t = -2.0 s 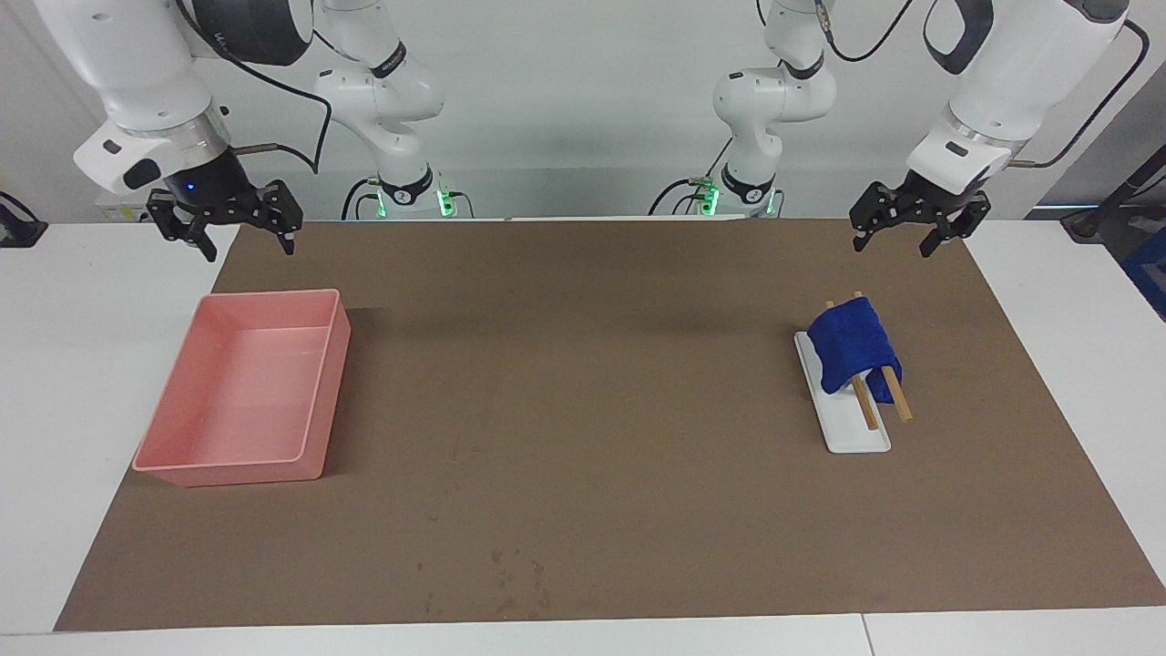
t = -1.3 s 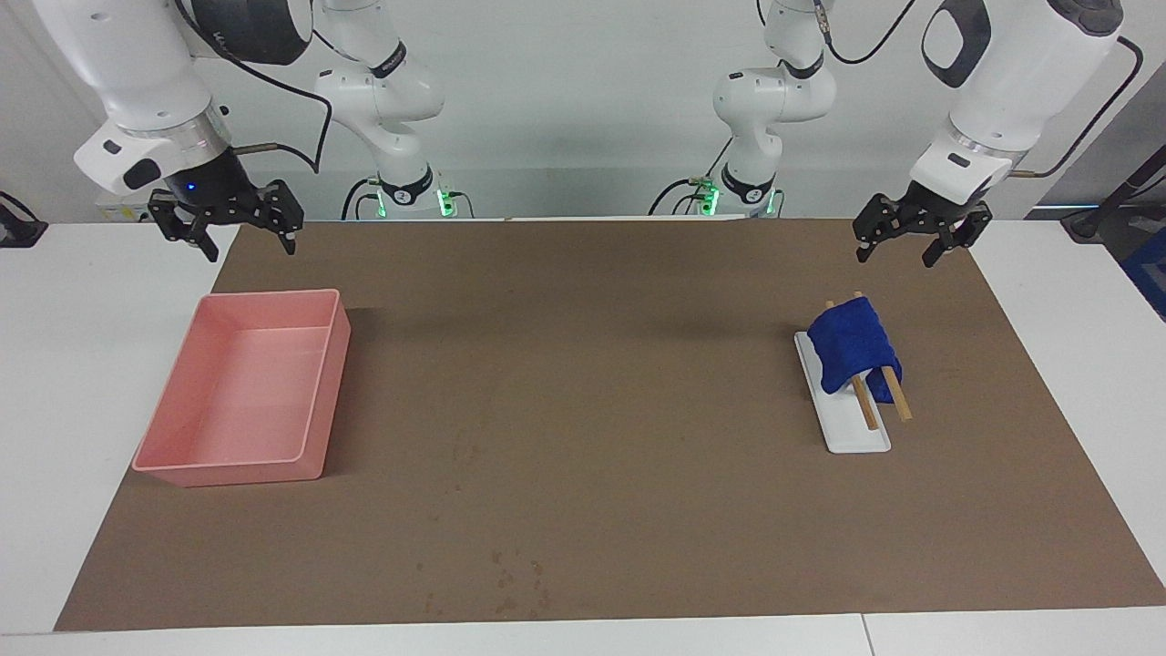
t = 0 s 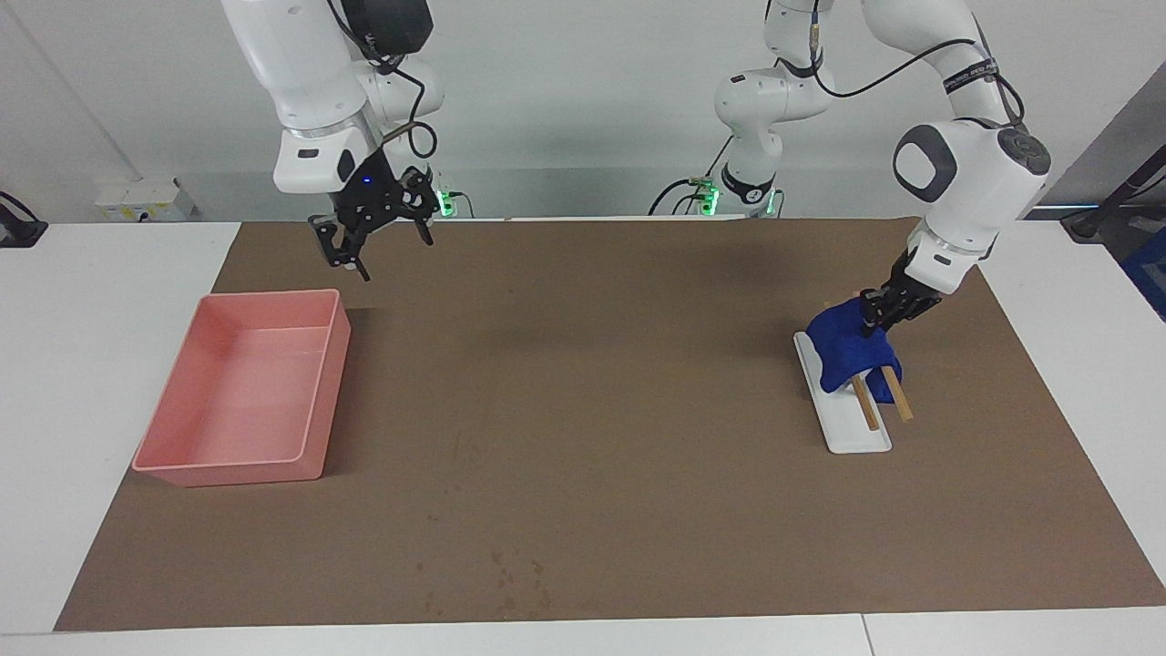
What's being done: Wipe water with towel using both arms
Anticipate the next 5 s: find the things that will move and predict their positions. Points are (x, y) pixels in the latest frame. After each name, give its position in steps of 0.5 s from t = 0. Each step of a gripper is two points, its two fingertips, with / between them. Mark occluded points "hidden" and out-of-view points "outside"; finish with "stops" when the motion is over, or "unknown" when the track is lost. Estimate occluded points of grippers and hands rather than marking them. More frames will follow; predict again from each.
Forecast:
blue towel: (854, 346) (854, 346) (854, 346) (854, 346) (854, 346) (854, 346) (854, 346) (854, 346) (861, 334) (768, 320) (680, 309)
robot's left gripper: (867, 334)/(881, 333) (870, 332)/(881, 331) (903, 301)/(903, 301) (909, 321)/(922, 319) (905, 340)/(924, 335) (889, 343)/(908, 339) (878, 344)/(892, 341) (885, 342)/(887, 341) (887, 325)/(888, 325) (821, 295)/(820, 293) (711, 282)/(710, 280)
robot's right gripper: (367, 276)/(425, 244) (413, 283)/(464, 248) (431, 283)/(480, 246) (484, 288)/(526, 252) (486, 293)/(528, 258) (490, 294)/(531, 258) (496, 291)/(537, 256) (496, 291)/(537, 256) (496, 291)/(537, 256) (502, 290)/(545, 255) (539, 278)/(581, 244)

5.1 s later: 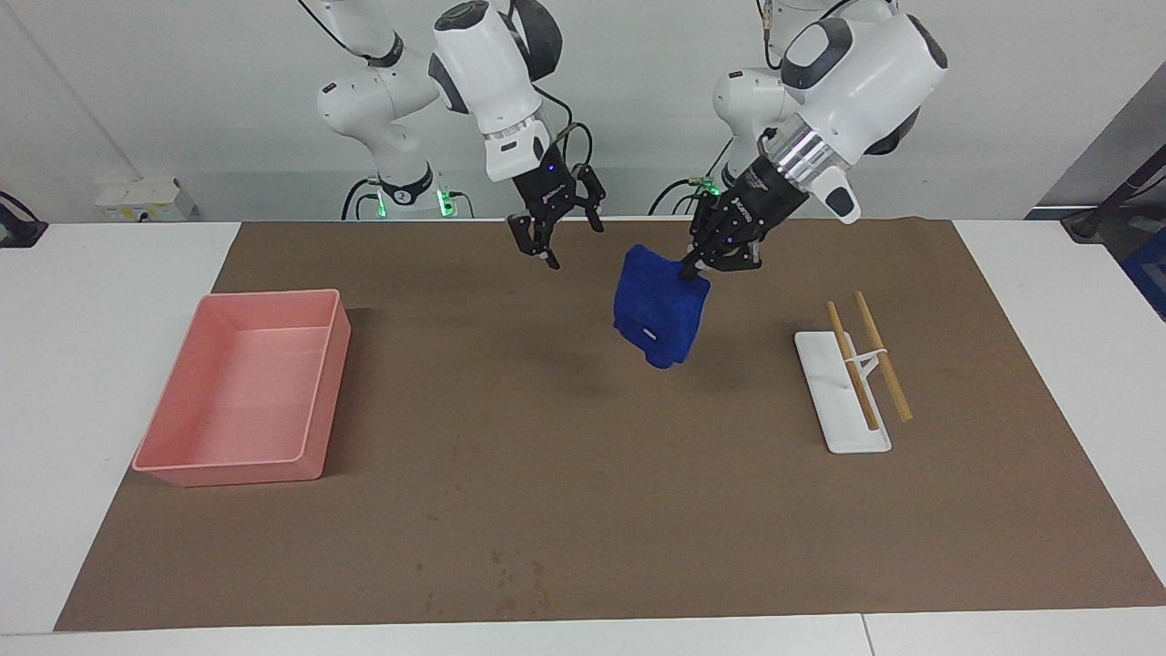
blue towel: (659, 306) (606, 285) (588, 269) (583, 271) (583, 280) (572, 281) (540, 300) (521, 318) (520, 327) (540, 326) (529, 342)
robot's left gripper: (687, 277)/(685, 275) (616, 253)/(615, 250) (602, 240)/(601, 238) (599, 239)/(599, 236) (600, 239)/(599, 236) (595, 238)/(595, 236) (629, 260)/(624, 229) (737, 297)/(744, 271) (793, 287)/(836, 272) (826, 253)/(887, 252) (847, 244)/(909, 243)
robot's right gripper: (557, 268)/(598, 234) (564, 263)/(603, 229) (555, 272)/(595, 238) (551, 278)/(589, 246) (567, 272)/(580, 262) (560, 270)/(565, 267) (510, 287)/(515, 283) (497, 314)/(501, 310) (514, 313)/(519, 310) (536, 304)/(541, 302) (498, 333)/(503, 331)

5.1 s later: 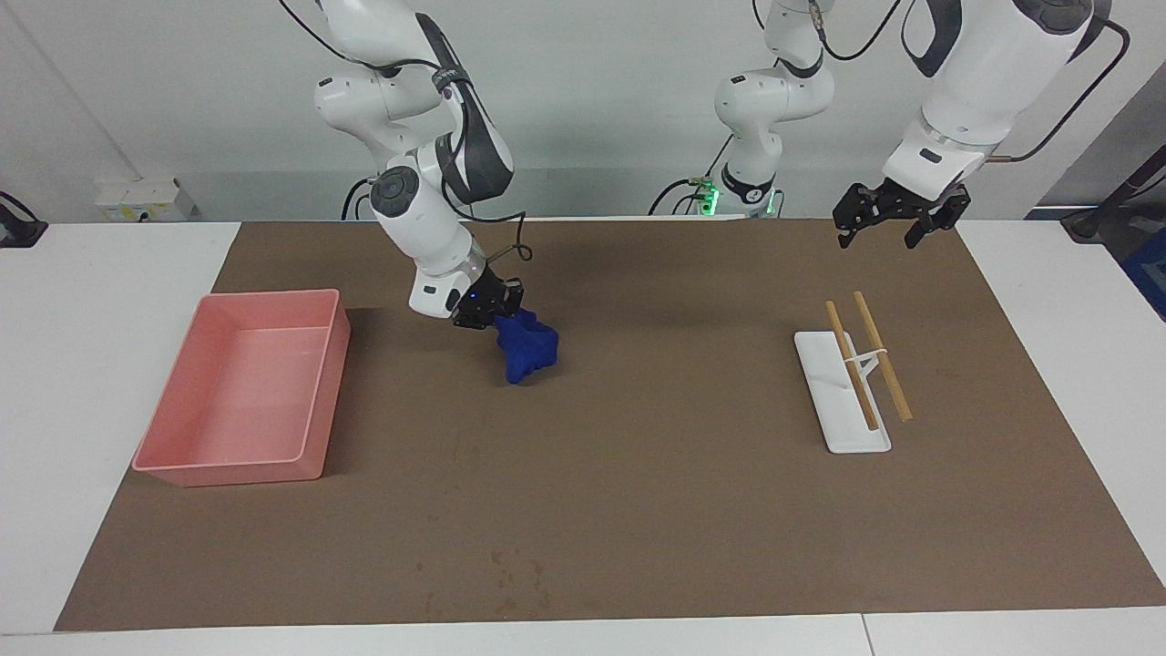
blue towel: (527, 344) (494, 356) (467, 385) (447, 426) (428, 457) (415, 471) (453, 456) (466, 442) (456, 431) (463, 411) (483, 388)
robot's right gripper: (491, 336)/(496, 333) (461, 358)/(466, 355) (432, 396)/(437, 393) (427, 430)/(433, 427) (386, 461)/(391, 457) (412, 459)/(418, 455) (458, 440)/(463, 438) (477, 420)/(483, 418) (458, 411)/(463, 409) (475, 389)/(480, 388) (497, 368)/(502, 368)

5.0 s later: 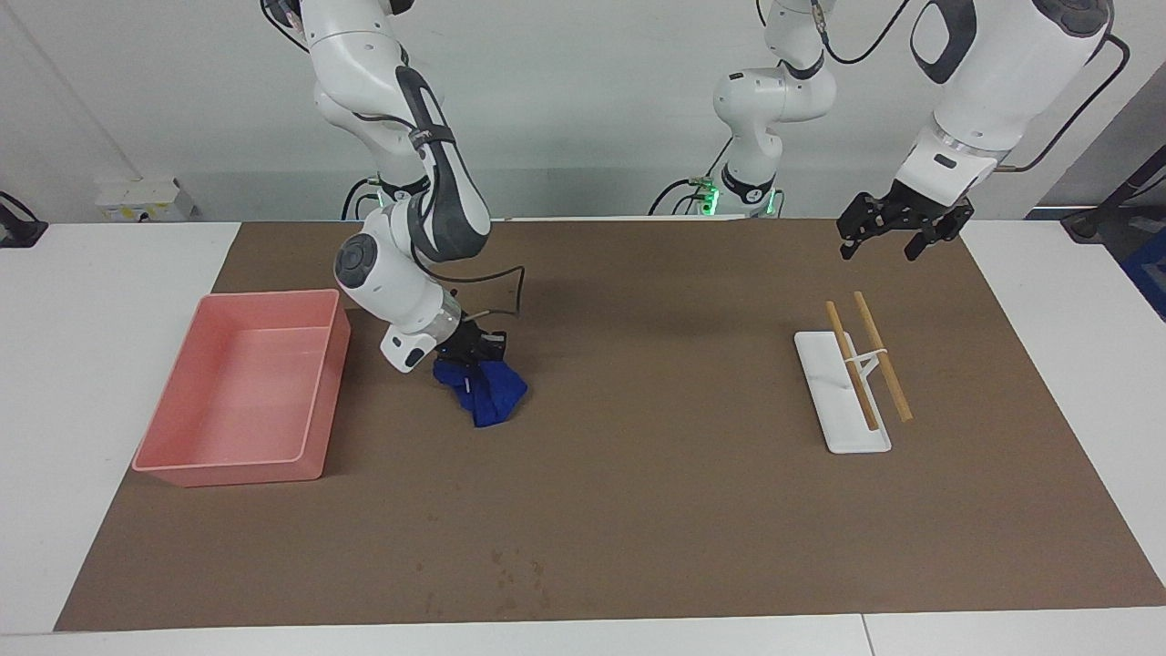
blue towel: (483, 388) (521, 370) (560, 357) (528, 368) (460, 384) (434, 387) (455, 377) (471, 371) (457, 374) (397, 351) (311, 322)
robot's right gripper: (497, 369)/(502, 368) (536, 350)/(540, 349) (573, 340)/(577, 340) (524, 354)/(528, 353) (446, 375)/(451, 373) (424, 380)/(429, 378) (476, 361)/(481, 360) (497, 352)/(502, 352) (447, 355)/(452, 354) (388, 326)/(394, 325) (266, 287)/(273, 285)

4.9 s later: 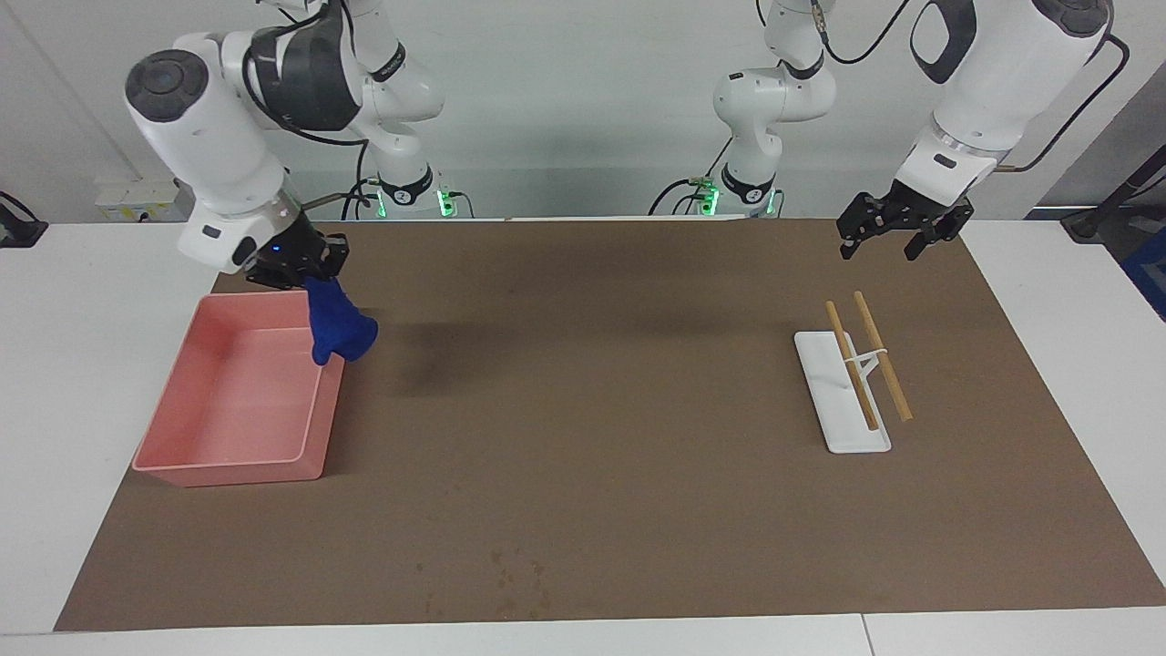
blue towel: (339, 323) (241, 335) (258, 368) (279, 388) stops
robot's right gripper: (289, 289)/(296, 286) (194, 310)/(201, 307) (229, 341)/(235, 338) (202, 346)/(251, 325) (204, 306)/(273, 285) (232, 234)/(305, 220) (244, 226)/(316, 216) (243, 243)/(313, 231) (241, 241)/(312, 230) stops

